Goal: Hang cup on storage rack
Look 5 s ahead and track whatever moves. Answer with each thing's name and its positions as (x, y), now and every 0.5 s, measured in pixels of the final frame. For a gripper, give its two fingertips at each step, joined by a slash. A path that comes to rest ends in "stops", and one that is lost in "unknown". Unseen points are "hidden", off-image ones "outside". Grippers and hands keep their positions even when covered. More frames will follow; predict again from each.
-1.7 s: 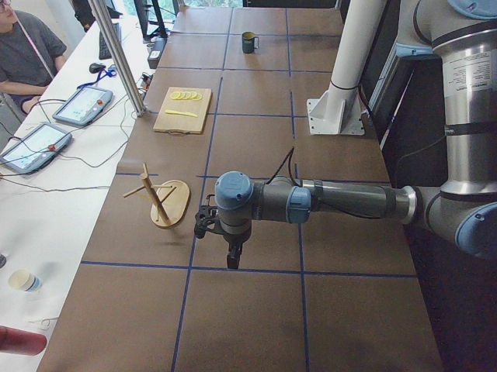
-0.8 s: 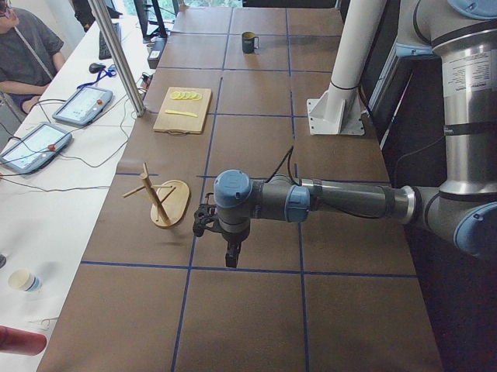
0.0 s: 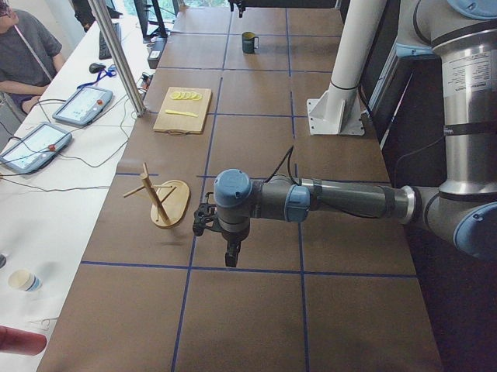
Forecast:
dark green cup: (249, 43) (249, 43) (249, 43) (249, 43) (249, 43) (249, 43) (245, 42) (243, 50) (244, 68) (245, 83) (247, 95)
robot's right gripper: (241, 18)/(233, 12) (244, 26)/(235, 21) (248, 32)/(240, 27) (250, 35)/(241, 30) (250, 38)/(243, 34) (246, 37)/(246, 36) (244, 34)/(244, 34) (243, 38)/(243, 38) (245, 57)/(245, 57) (250, 78)/(250, 77) (252, 91)/(252, 91)

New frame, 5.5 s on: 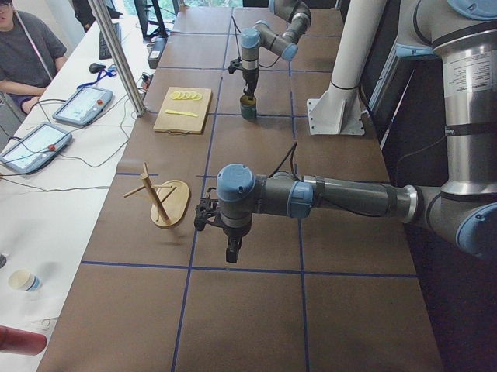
robot's left gripper: (234, 258)/(240, 231) (234, 258)/(240, 231) (234, 258)/(240, 231) (235, 258)/(240, 231) (234, 258)/(240, 231) (235, 259)/(241, 231) (226, 251)/(234, 225) (214, 237)/(226, 213) (223, 191)/(239, 171) (224, 163)/(244, 152) (231, 148)/(250, 141)
robot's right gripper: (253, 98)/(253, 97) (251, 99)/(254, 94) (243, 83)/(248, 74) (237, 58)/(239, 49) (234, 34)/(233, 26) (244, 8)/(240, 1) (257, 1)/outside stops

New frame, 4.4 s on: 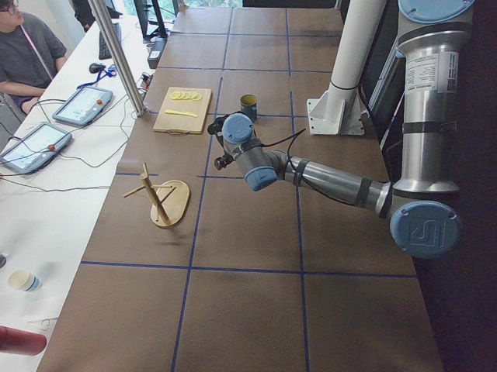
dark green cup: (248, 108) (248, 108) (248, 108) (248, 108) (248, 108) (249, 107) (249, 106) (248, 102) (243, 92) (226, 82) (198, 71)
robot's left gripper: (226, 167)/(245, 154) (228, 153)/(248, 145) (242, 134)/(259, 128) (251, 123)/(265, 116) (251, 117)/(265, 110) (251, 115)/(263, 110) (253, 113)/(258, 111) (253, 111)/(256, 109) (251, 103)/(253, 100) (244, 76)/(245, 71) (219, 60)/(218, 55)

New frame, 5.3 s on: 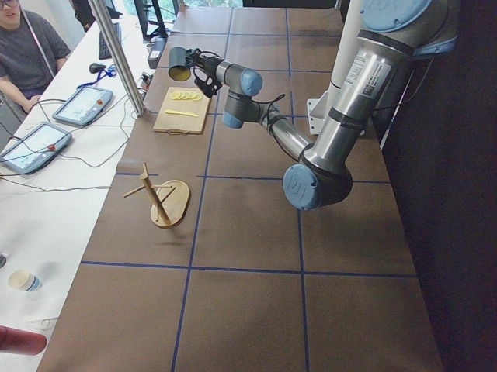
dark green cup: (179, 64) (167, 84) (154, 104) (141, 124) (141, 137) (142, 149) (143, 161) (145, 166) (147, 169) stops
robot's left gripper: (194, 60)/(191, 56) (162, 80)/(159, 77) (153, 105)/(149, 102) (151, 122)/(147, 120) (152, 135)/(147, 134) (153, 146)/(148, 145) (154, 156)/(150, 155) (156, 162)/(152, 161) (157, 165)/(153, 164) (158, 167)/(153, 165) (168, 169)/(153, 164)

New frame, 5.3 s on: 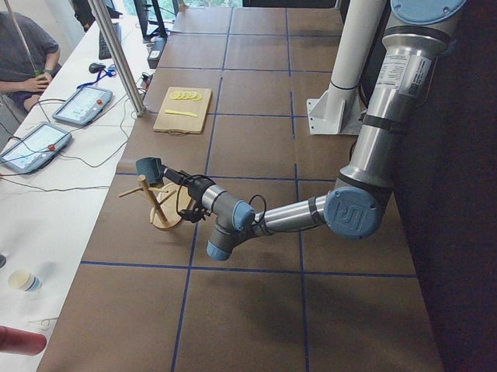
robot's left gripper: (179, 172)/(162, 167) (203, 170)/(189, 162) (216, 175)/(211, 156) (210, 198)/(215, 174) (195, 222)/(209, 201) (174, 255)/(194, 238) (150, 283)/(174, 270) (186, 302)/(199, 276) (224, 294)/(229, 265) (229, 285)/(234, 256) (233, 283)/(240, 256)

